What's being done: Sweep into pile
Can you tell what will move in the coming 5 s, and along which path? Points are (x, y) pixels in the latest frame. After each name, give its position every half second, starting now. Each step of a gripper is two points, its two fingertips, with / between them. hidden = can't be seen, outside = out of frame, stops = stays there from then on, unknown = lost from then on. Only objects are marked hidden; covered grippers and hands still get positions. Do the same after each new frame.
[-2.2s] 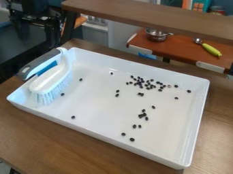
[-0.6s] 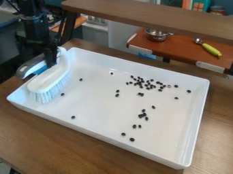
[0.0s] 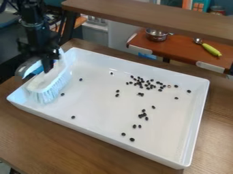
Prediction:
white scrub brush with grey handle: (47, 76) (53, 79) (64, 82) (80, 90) (101, 100) (125, 111) (122, 99) (111, 82) (101, 64) (86, 59) (67, 62)
black beans: (143, 94) (143, 94) (144, 94) (144, 94) (146, 95) (149, 97) (152, 98) (156, 99) (159, 99) stops
black robot gripper: (36, 67)/(47, 73) (43, 70)/(54, 76) (53, 75)/(67, 80) (70, 82)/(84, 87) (91, 92)/(106, 97) (115, 103)/(132, 108) (111, 90)/(128, 95) (99, 71)/(116, 76) (87, 52)/(104, 58) (73, 47)/(88, 53) (58, 53)/(71, 57)

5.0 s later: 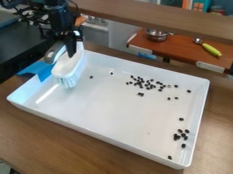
white scrub brush with grey handle: (67, 62) (67, 69) (88, 73) (108, 78) (129, 82) (153, 88) (174, 92) (173, 93) (146, 75) (100, 71) (69, 78)
black beans: (160, 100) (160, 100) (161, 100) (163, 100) (164, 101) (175, 105) (187, 110) (190, 114) stops
black robot gripper: (58, 53)/(71, 57) (59, 61)/(72, 65) (80, 66)/(94, 69) (100, 70)/(115, 74) (121, 75)/(136, 78) (146, 81)/(163, 85) (167, 85)/(185, 89) (165, 86)/(185, 90) (134, 66)/(153, 71) (87, 63)/(103, 69) (57, 70)/(71, 76)

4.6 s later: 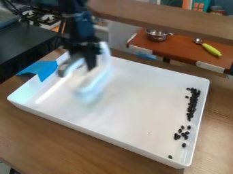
white scrub brush with grey handle: (88, 73) (64, 79) (54, 88) (62, 92) (86, 102) (106, 112) (126, 121) (146, 130) (152, 132) (138, 108) (105, 78)
black beans: (189, 114) (189, 114) (189, 114) (189, 114) (189, 114) (187, 117) (186, 120) (185, 122) stops
white plastic tray: (115, 103) (115, 103) (115, 103) (115, 103) (115, 104) (114, 105) (113, 106) stops
black robot gripper: (75, 65)/(91, 70) (53, 72)/(66, 78) (43, 82)/(56, 89) (52, 86)/(65, 93) (74, 96)/(90, 103) (95, 104)/(113, 110) (117, 112)/(137, 117) (138, 118)/(160, 123) (143, 120)/(166, 125) (126, 93)/(150, 99) (93, 64)/(114, 69)

